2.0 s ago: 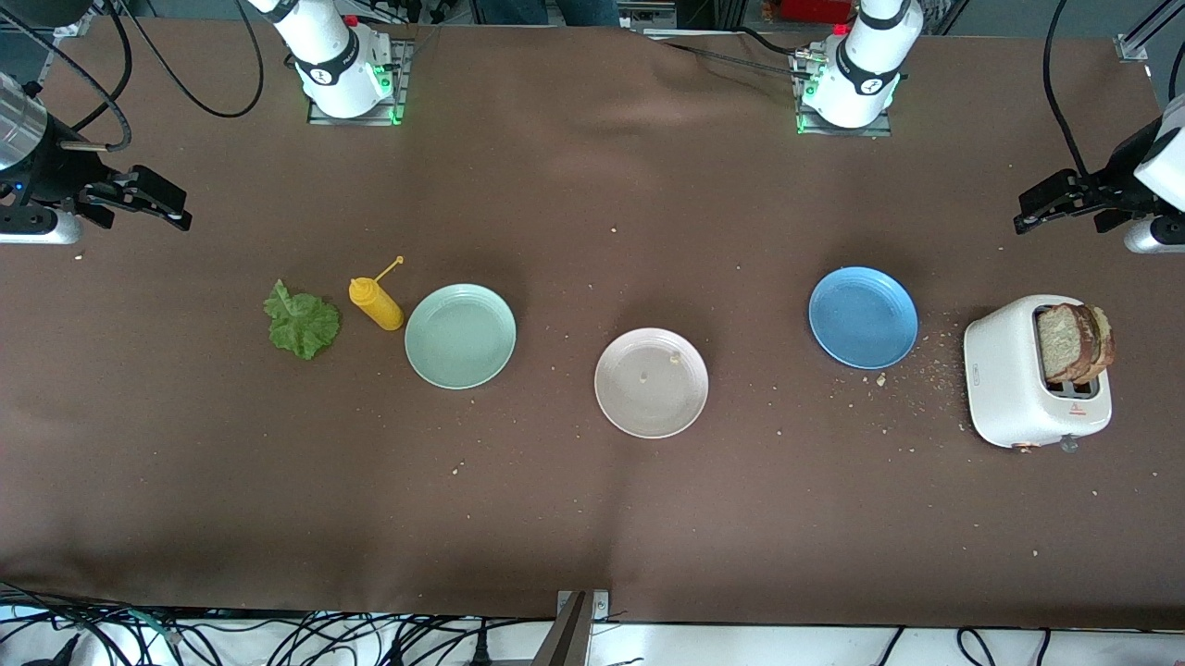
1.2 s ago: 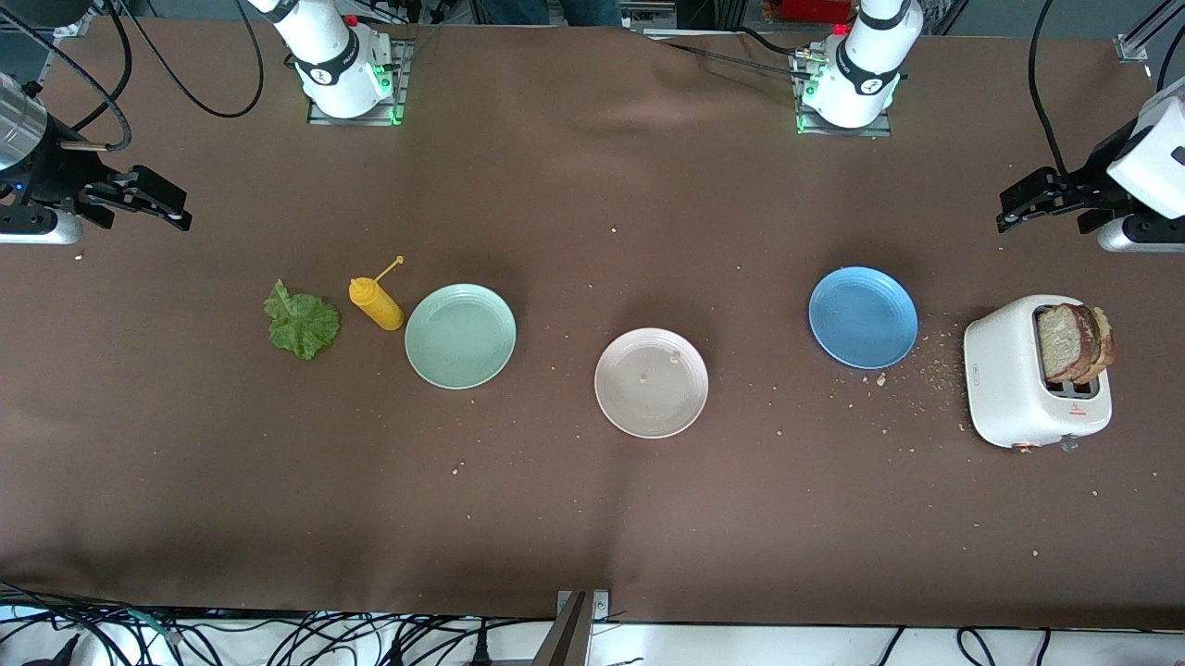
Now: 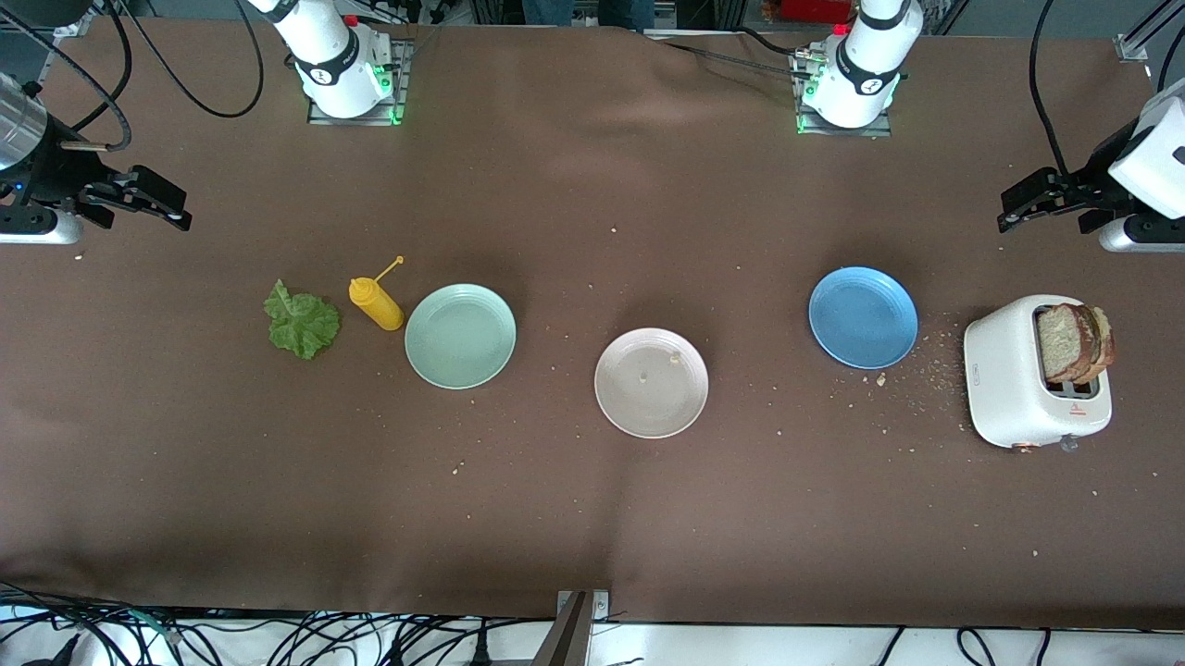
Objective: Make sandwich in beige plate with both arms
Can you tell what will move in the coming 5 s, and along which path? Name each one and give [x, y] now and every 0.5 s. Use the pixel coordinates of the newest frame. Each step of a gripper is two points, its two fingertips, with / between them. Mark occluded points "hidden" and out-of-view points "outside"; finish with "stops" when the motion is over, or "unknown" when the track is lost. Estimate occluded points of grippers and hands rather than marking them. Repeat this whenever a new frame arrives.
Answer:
robot's left gripper: [1002, 225]/[1077, 226] [1003, 225]/[1077, 226] [1003, 225]/[1077, 226] [1002, 225]/[1077, 226] [1002, 225]/[1077, 226] [1000, 227]/[1075, 228] [999, 228]/[1074, 228] [999, 228]/[1073, 228] [1000, 229]/[1074, 229] [1012, 242]/[1084, 241] [1050, 295]/[1117, 299]
robot's right gripper: [113, 223]/[184, 225] [113, 223]/[184, 225] [113, 223]/[184, 225] [113, 223]/[185, 225] [107, 223]/[178, 227] [109, 225]/[180, 228] [121, 234]/[190, 237] [134, 234]/[202, 236] [149, 251]/[214, 241] [176, 287]/[230, 256] [209, 314]/[233, 262]

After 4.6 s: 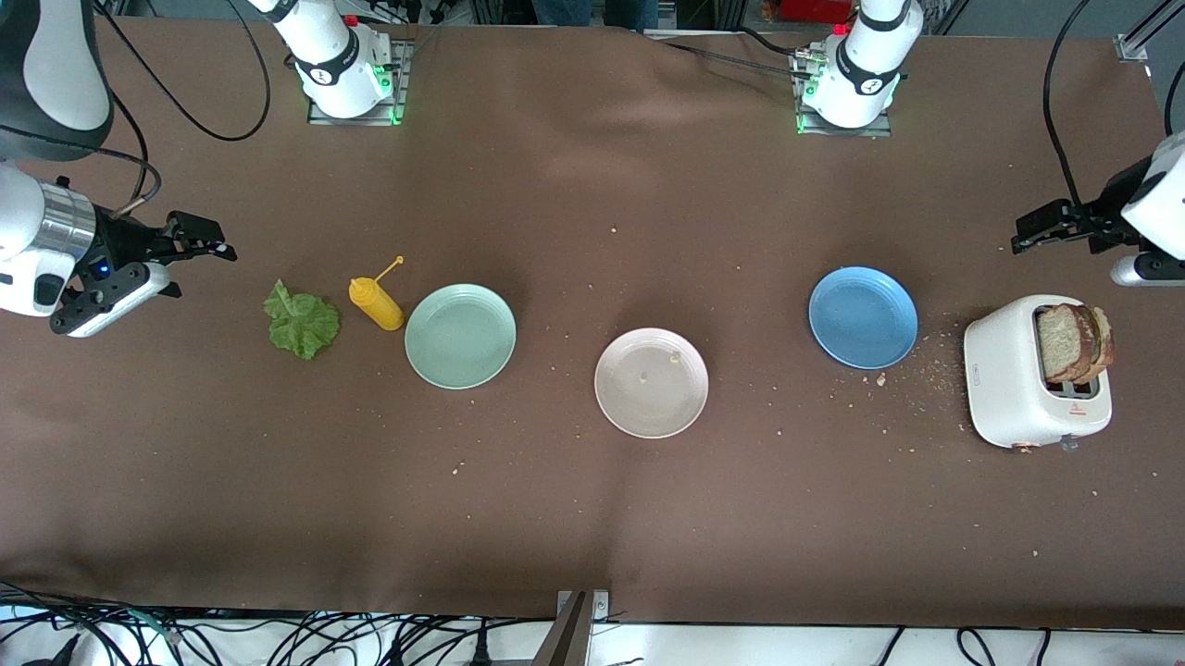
yellow mustard bottle: [376, 302] [376, 302] [376, 302] [376, 302] [376, 302] [376, 303] [372, 307] [342, 317] [316, 320] stops
bread slice: [1065, 344] [1065, 344] [1065, 344] [1065, 344] [1065, 344] [1068, 345] [1057, 345] [931, 332] [751, 322] [665, 348] [646, 357]
robot's left gripper: [1016, 248]/[1088, 247] [1051, 302]/[1117, 307] [1038, 337]/[1099, 343] [1031, 344]/[1084, 350] [1033, 347]/[1061, 350] [1059, 351]/[1068, 353] [1095, 337]/[1102, 339] [939, 333]/[945, 335] [742, 328]/[746, 329] [672, 353]/[675, 354] [637, 370]/[640, 371]
robot's right gripper: [180, 291]/[231, 257] [216, 314]/[237, 261] [270, 321]/[273, 266] [318, 329]/[319, 279] [358, 329]/[357, 281] [379, 327]/[378, 284] [389, 318]/[388, 301] [350, 318]/[350, 314] [330, 321]/[330, 318] [331, 329]/[331, 326] [331, 332]/[331, 329]

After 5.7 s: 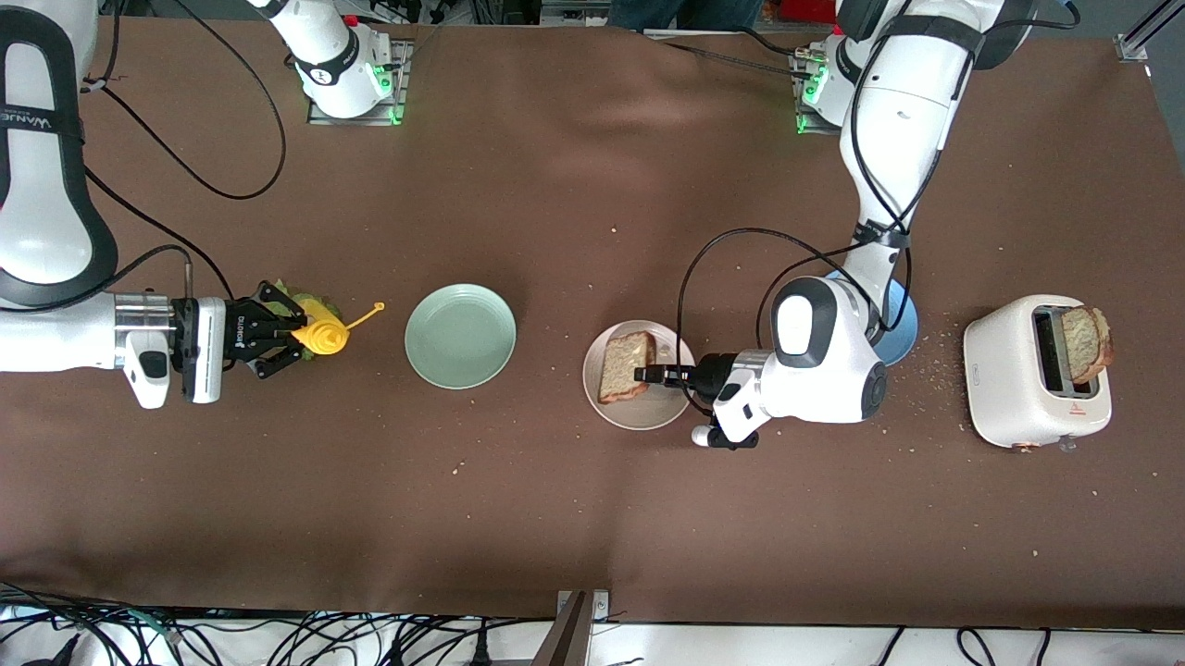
yellow mustard bottle: [318, 327] [318, 328] [319, 329] [324, 329] [356, 336] [435, 333] [488, 319] [522, 315] [535, 316] [512, 326] [463, 344]
robot's left gripper: [634, 374]/[647, 376] [655, 390]/[690, 393] [736, 418]/[775, 420] [811, 417]/[856, 423] [895, 403]/[945, 409] [962, 383]/[1019, 391] [1011, 342]/[1077, 352] [1059, 330]/[1129, 336] [1092, 324]/[1165, 327] [1092, 339]/[1165, 344] [1077, 345]/[1144, 350]
robot's right gripper: [333, 333]/[334, 330] [334, 333]/[335, 329] [336, 332]/[336, 329] [338, 333]/[339, 330] [361, 335]/[361, 332] [422, 331]/[423, 328] [496, 322]/[498, 319] [530, 328]/[531, 326] [532, 336]/[533, 335] [518, 331]/[520, 328] [463, 354]/[465, 351]

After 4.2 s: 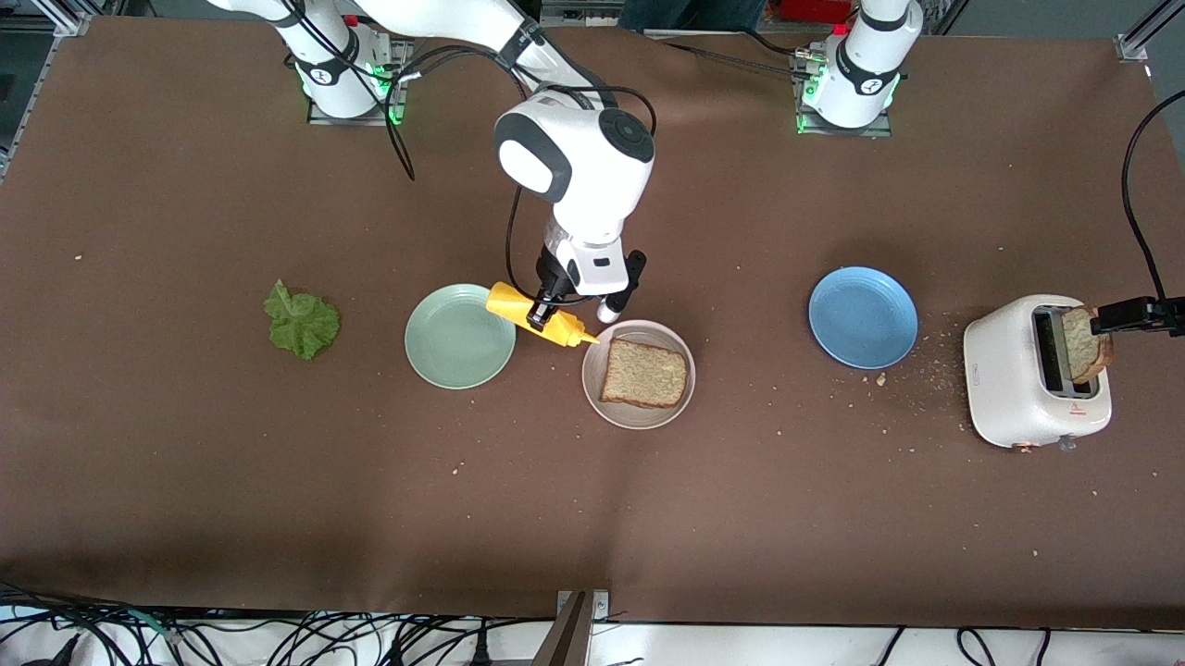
yellow mustard bottle: [537, 316] [488, 334] [439, 353] [384, 334] [359, 312] stops
bread slice: [1085, 344] [1085, 344] [1085, 344] [1091, 344] [1117, 333] [1035, 323] [980, 323] [939, 325] [898, 327] stops
robot's left gripper: [1095, 327]/[1169, 329] [1085, 344]/[1154, 350] [1068, 344]/[1130, 350] [1090, 344]/[1107, 345] [1150, 327]/[1158, 328] [1063, 309]/[1070, 310] [932, 313]/[937, 315] [911, 318]/[917, 320] stops
robot's right gripper: [535, 330]/[536, 328] [492, 339]/[493, 336] [436, 357]/[437, 353] [388, 339]/[387, 336] [366, 311]/[365, 308] [372, 312]/[371, 310] [377, 320]/[374, 309] [329, 350]/[320, 302] [246, 364]/[249, 312] [248, 360]/[268, 322] [275, 341]/[287, 326]

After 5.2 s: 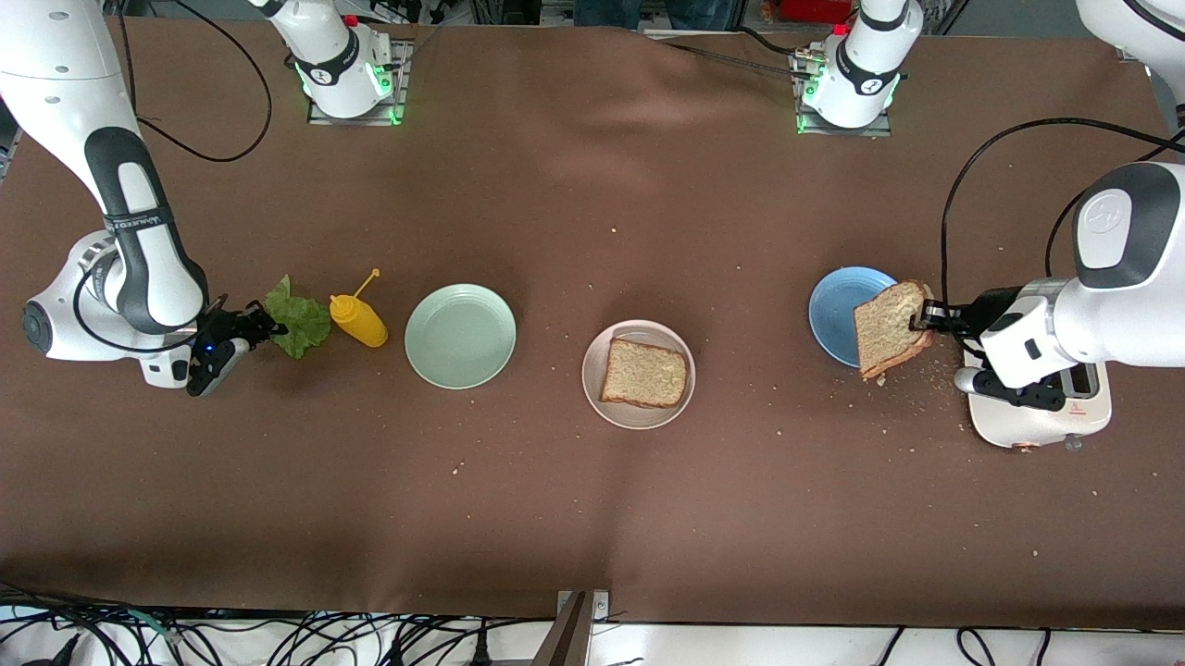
green lettuce leaf: [296, 320] [264, 320] [245, 290] [385, 251] [545, 304] [615, 344] [643, 365] [635, 366] stops
bread slice: [892, 329] [892, 329] [892, 329] [892, 329] [887, 329] [886, 329] [882, 329] [841, 331] [734, 340] [650, 339] [616, 341]
robot's left gripper: [911, 322]/[916, 323] [911, 322]/[916, 324] [910, 323]/[915, 324] [909, 323]/[914, 325] [905, 324]/[910, 325] [903, 324]/[908, 326] [900, 325]/[905, 326] [873, 325]/[878, 327] [751, 339]/[754, 340] [648, 329]/[652, 330] [616, 336]/[620, 337]
robot's right gripper: [278, 334]/[282, 329] [248, 322]/[249, 321] [230, 291]/[231, 290] [368, 257]/[370, 256] [534, 306]/[536, 306] [615, 359]/[617, 360] [637, 358]/[638, 359] [611, 363]/[637, 372] [515, 351]/[567, 364] [373, 340]/[434, 349] [287, 313]/[350, 317]

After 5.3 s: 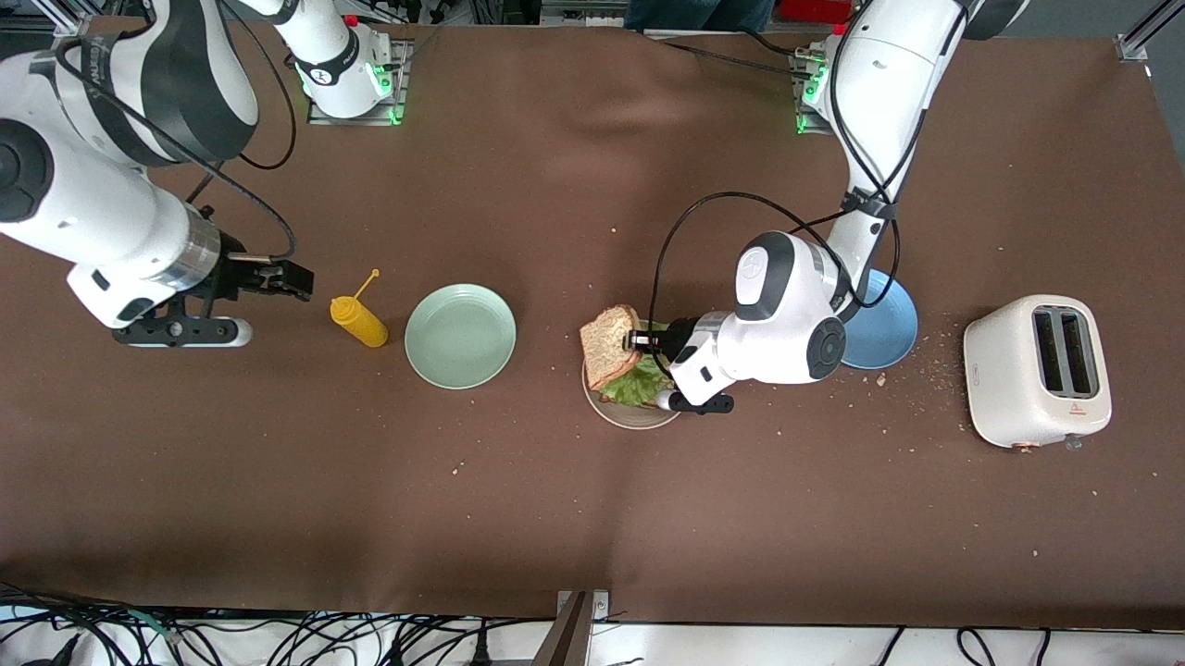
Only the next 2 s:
robot's left gripper: [622, 342]/[626, 342] [635, 359]/[650, 360] [676, 392]/[713, 389] [807, 411]/[851, 409] [931, 363]/[990, 363]
robot's right gripper: [234, 295]/[301, 295] [129, 237]/[202, 236] [129, 248]/[200, 252] [107, 249]/[179, 254] [84, 249]/[156, 254]

